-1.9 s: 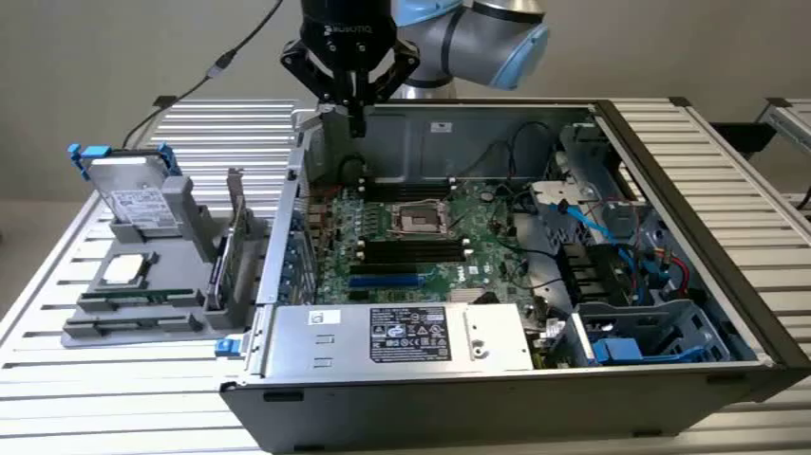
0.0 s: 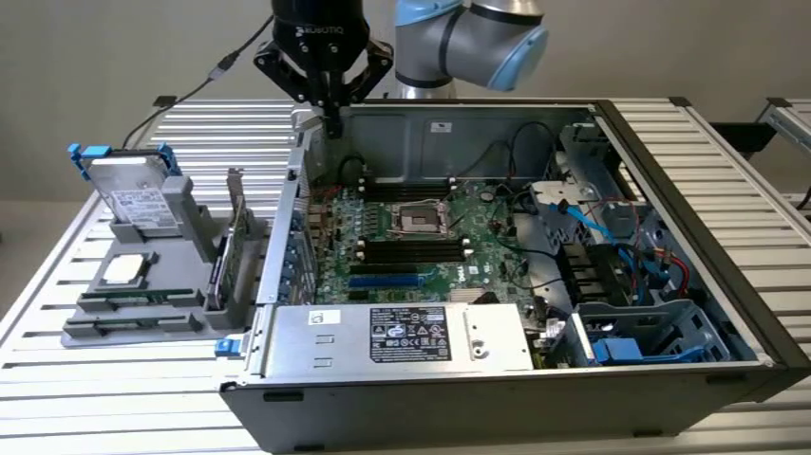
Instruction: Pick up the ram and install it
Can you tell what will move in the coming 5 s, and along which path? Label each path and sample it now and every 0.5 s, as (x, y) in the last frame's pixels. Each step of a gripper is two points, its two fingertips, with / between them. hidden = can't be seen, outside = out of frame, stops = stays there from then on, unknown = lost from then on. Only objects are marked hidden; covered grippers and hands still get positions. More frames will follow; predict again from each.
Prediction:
gripper: (334, 132)/(334, 132) (313, 134)/(313, 134) (292, 138)/(292, 138) (271, 143)/(271, 143) (251, 147)/(251, 147) (230, 151)/(230, 151) (215, 155)/(214, 155) (199, 161)/(199, 161) (184, 169)/(184, 169) (169, 178)/(169, 178) (160, 191)/(160, 191)

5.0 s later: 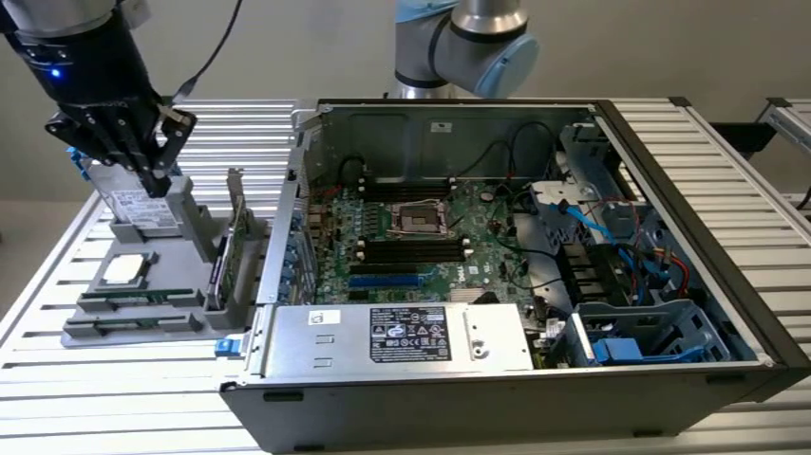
gripper: (160, 191)/(160, 191) (151, 203)/(150, 203) (141, 213)/(141, 213) (136, 222)/(135, 222) (133, 229)/(133, 229) (129, 233)/(129, 233) (123, 235)/(123, 235) (114, 236)/(114, 236) stops

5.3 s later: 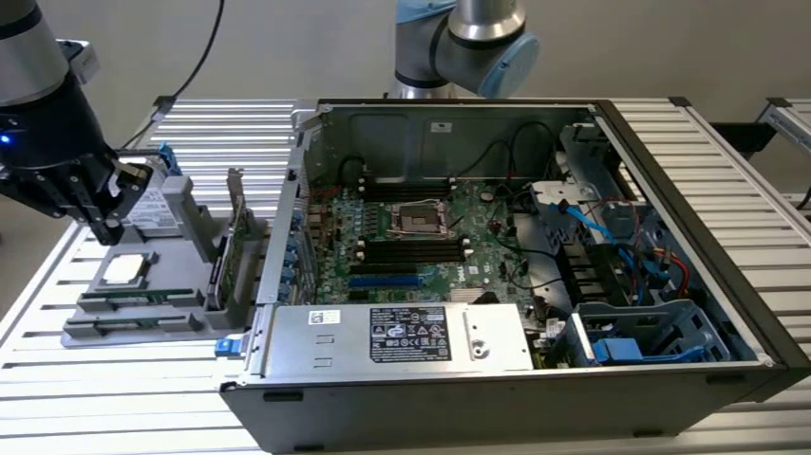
gripper: (113, 237)/(112, 237) (112, 239)/(112, 239) (111, 240)/(111, 240) (111, 242)/(111, 242) (112, 244)/(111, 244) (112, 246)/(112, 246) (113, 249)/(112, 249) (113, 251)/(113, 251) stops

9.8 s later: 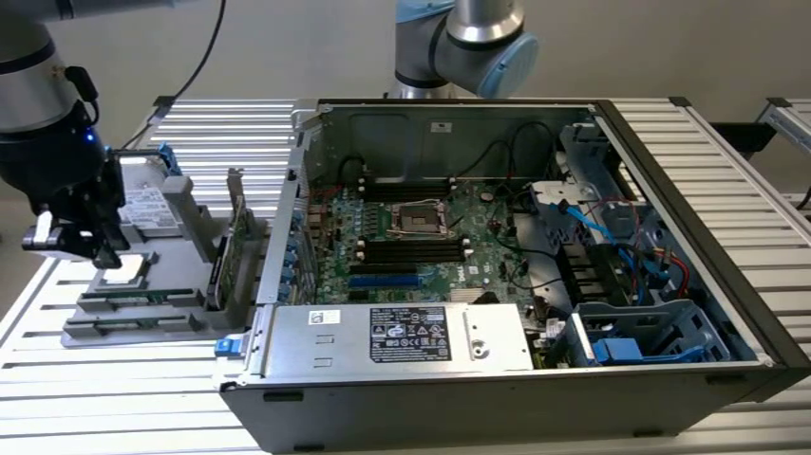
gripper: (116, 251)/(109, 264) (108, 254)/(100, 269) (99, 260)/(91, 276) (97, 274)/(89, 290) (100, 282)/(92, 297) (103, 286)/(96, 302) (106, 290)/(101, 306) (111, 293)/(106, 308) (118, 297)/(114, 312) (124, 304)/(120, 319) (131, 307)/(128, 322)

